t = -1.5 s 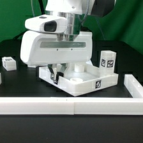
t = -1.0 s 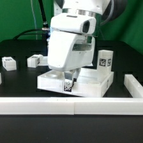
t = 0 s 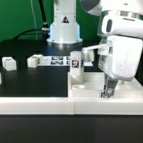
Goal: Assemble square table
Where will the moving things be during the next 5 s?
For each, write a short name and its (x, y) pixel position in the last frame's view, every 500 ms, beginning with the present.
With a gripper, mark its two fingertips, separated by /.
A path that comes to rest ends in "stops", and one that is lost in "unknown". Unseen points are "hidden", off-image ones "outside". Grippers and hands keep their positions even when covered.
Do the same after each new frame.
white square tabletop: (105, 87) (103, 88) (102, 89) stops
gripper: (109, 94)/(108, 94) (106, 95)/(105, 95) (107, 99)/(102, 92) (107, 99)/(102, 92) (88, 75)/(87, 71) (75, 60)/(84, 59) (41, 51)/(61, 52) (34, 49)/(59, 51) (29, 45)/(56, 48) (24, 44)/(48, 46) (22, 47)/(42, 48)

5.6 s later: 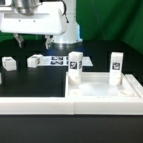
white table leg: (35, 61) (35, 61) (35, 61) (35, 61) (35, 61) (35, 61) (35, 61) (35, 61) (37, 53) (38, 48) (40, 44)
gripper: (26, 48)/(45, 49) (24, 46)/(43, 47) (24, 51)/(42, 52) (24, 54)/(41, 54) (29, 56)/(45, 57) (28, 57)/(45, 58) (29, 58)/(42, 59) (32, 59)/(39, 59) (31, 58)/(38, 58) (34, 49)/(41, 49) (34, 41)/(43, 41)

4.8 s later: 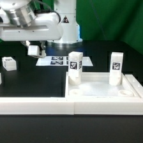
white table leg: (36, 52) (48, 34) (54, 25) (73, 32) (92, 38) (111, 44) (124, 56) (127, 65) (128, 71) (128, 75) (128, 79)
gripper: (32, 49)/(40, 49) (44, 30)/(54, 30) (49, 21)/(60, 21) (84, 12)/(97, 11) (90, 22)/(103, 21) (104, 38)/(118, 39) (118, 50)/(131, 50) (118, 59)/(131, 59) (121, 64)/(134, 65) (123, 70)/(135, 71) (123, 72)/(136, 72)

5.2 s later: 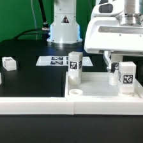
white table leg: (127, 79) (127, 79) (127, 79) (127, 79) (127, 79) (127, 79) (127, 79) (127, 79) (128, 79) (130, 79) (132, 80)
gripper: (116, 71)/(142, 73) (115, 71)/outside (108, 60)/(138, 62) (104, 54)/(134, 55) (113, 62)/outside (113, 62)/outside (116, 68)/(142, 70) (121, 69)/(135, 70) (123, 69)/(136, 71) (124, 68)/(134, 71) (131, 68)/(134, 71)

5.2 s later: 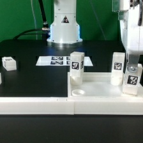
white table leg: (77, 65) (77, 65) (77, 65) (77, 65) (77, 65) (78, 64) (78, 61) (76, 65) stops
white table leg: (132, 80) (130, 80) (130, 80) (130, 80) (130, 80) (132, 80) (132, 79) (128, 80) stops
gripper: (131, 68)/(133, 70) (129, 67)/outside (124, 68)/outside (116, 72)/outside (125, 73)/(137, 76) (132, 74)/(137, 77) (140, 74)/(140, 76) (130, 74)/(142, 81) (122, 74)/outside (120, 75)/outside (126, 76)/(139, 78)

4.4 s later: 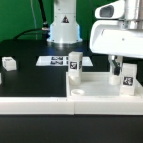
gripper: (118, 75)/outside (126, 76)/(139, 78) (130, 76)/(137, 80) (132, 77)/(135, 81) (123, 76)/outside (117, 75)/outside (115, 77)/outside (123, 77)/(136, 79) (124, 76)/(133, 79) (129, 76)/(130, 79) (127, 75)/(126, 80)

